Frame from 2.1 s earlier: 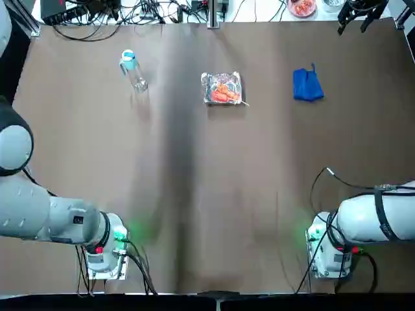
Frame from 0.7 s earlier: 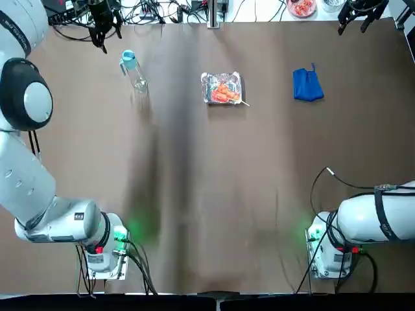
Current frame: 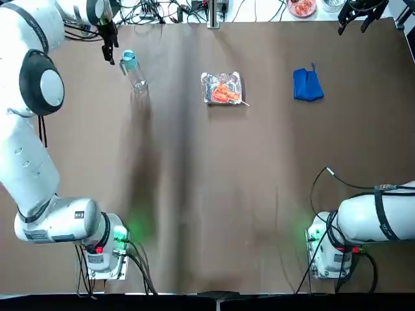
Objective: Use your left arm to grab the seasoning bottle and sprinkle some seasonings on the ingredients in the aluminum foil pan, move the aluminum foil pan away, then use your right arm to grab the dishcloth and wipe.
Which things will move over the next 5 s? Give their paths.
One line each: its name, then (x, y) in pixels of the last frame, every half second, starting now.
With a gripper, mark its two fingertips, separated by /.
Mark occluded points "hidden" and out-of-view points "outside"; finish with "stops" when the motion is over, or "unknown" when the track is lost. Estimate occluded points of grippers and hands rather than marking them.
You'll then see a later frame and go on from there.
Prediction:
clear seasoning bottle with blue cap: (134, 71) (134, 71) (134, 71) (134, 71) (134, 71) (134, 70) (135, 70) (136, 69) (140, 65) (149, 56) (159, 54)
left gripper: (113, 64)/(117, 47) (116, 74)/(121, 58) (118, 80)/(122, 63) (119, 81)/(123, 66) (121, 81)/(123, 68) (121, 79)/(123, 70) (122, 77)/(123, 72) (123, 75)/(125, 71) (127, 70)/(129, 67) (135, 63)/(137, 59) (144, 60)/(145, 56)

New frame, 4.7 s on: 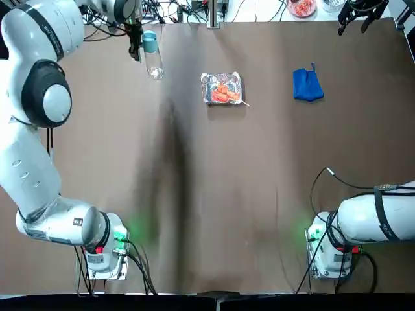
clear seasoning bottle with blue cap: (152, 54) (163, 54) (168, 53) (173, 55) (176, 61) (176, 66) (175, 69) (174, 70) (178, 69) (179, 63) (178, 56)
left gripper: (137, 61)/(139, 57) (147, 59)/(149, 55) (152, 56)/(154, 52) (158, 55)/(160, 52) (162, 60)/(164, 56) (167, 64)/(168, 60) (170, 65)/(172, 62) (172, 65)/(174, 62) (174, 65)/(176, 62) (171, 61)/(173, 58) (164, 54)/(166, 51)

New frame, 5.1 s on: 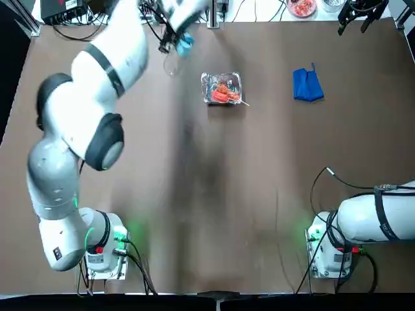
clear seasoning bottle with blue cap: (178, 54) (155, 34) (139, 34) (136, 45) (137, 53) (137, 59) stops
left gripper: (162, 52)/(164, 49) (137, 37)/(139, 33) (124, 41)/(126, 37) (123, 51)/(124, 47) (123, 59)/(125, 55) (123, 64)/(125, 59) (123, 66)/(124, 58) (122, 66)/(124, 52) (114, 54)/(122, 37) (126, 52)/(141, 41) (154, 63)/(173, 60)
right gripper: (340, 35)/(362, 32) (340, 35)/(362, 32) (337, 36)/(360, 33) (337, 36)/(360, 34) (334, 39)/(356, 36) (333, 40)/(355, 36) (333, 40)/(355, 36) (333, 40)/(355, 36) (333, 35)/(355, 32) stops

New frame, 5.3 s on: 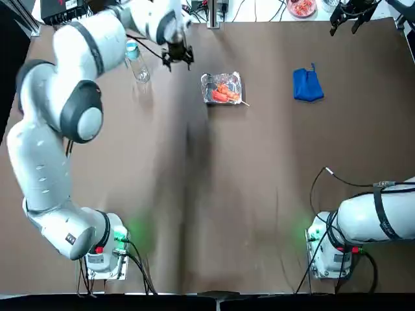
aluminum foil pan with food: (222, 88) (222, 88) (222, 89) (223, 91) (226, 101) (228, 126) (227, 148) (226, 155) stops
blue dishcloth: (307, 85) (307, 85) (307, 85) (307, 85) (307, 85) (307, 85) (307, 85) (307, 85) (298, 88) (276, 93) (256, 98)
left gripper: (171, 71)/(189, 70) (191, 89)/(208, 87) (198, 97)/(209, 95) (204, 98)/(207, 97) (206, 105)/(209, 104) (207, 123)/(209, 123) (204, 146)/(209, 145) (200, 140)/(214, 139) (191, 112)/(211, 112) (174, 80)/(194, 85) outside
right gripper: (332, 36)/(353, 34) (332, 36)/(353, 34) (328, 40)/(349, 38) (320, 49)/(339, 46) (308, 60)/(325, 58) (299, 73)/(313, 73) (300, 79)/(311, 79) (301, 84)/(309, 83) (294, 87)/(298, 86) (273, 89)/(277, 88) (254, 93)/(258, 93)

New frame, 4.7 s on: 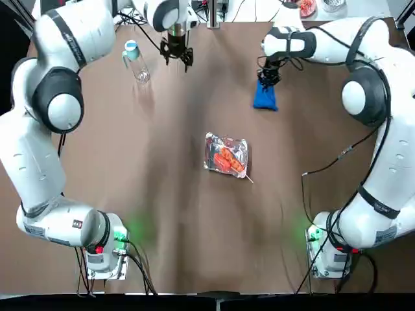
blue dishcloth: (265, 95) (248, 101) (231, 107) (223, 108) (231, 100) (230, 100) (229, 100) (234, 100) (252, 98) (276, 91) (303, 85)
left gripper: (167, 65)/(186, 72) outside outside outside outside outside outside (89, 25)/(116, 25) stops
right gripper: (263, 89)/(267, 89) (246, 96)/(250, 96) (228, 103)/(232, 103) (220, 104)/(224, 104) (230, 95)/(234, 95) (229, 96)/(233, 96) (227, 96)/(231, 96) (232, 95)/(236, 95) (249, 94)/(253, 94) (274, 84)/(278, 84) (301, 80)/(304, 80)

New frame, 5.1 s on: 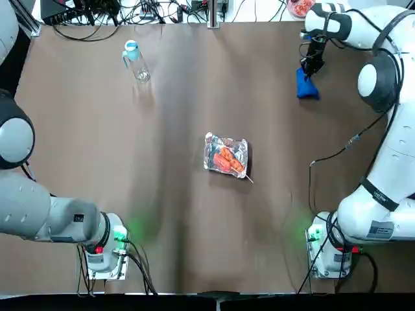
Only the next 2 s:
blue dishcloth: (307, 84) (310, 85) (313, 86) stops
left gripper: (91, 25)/(117, 26) (94, 26)/(119, 28) (97, 27)/(121, 30) stops
right gripper: (305, 80)/(308, 80) (306, 74)/(315, 73) (308, 68)/(322, 66) (314, 56)/(333, 52) (330, 30)/(352, 26)

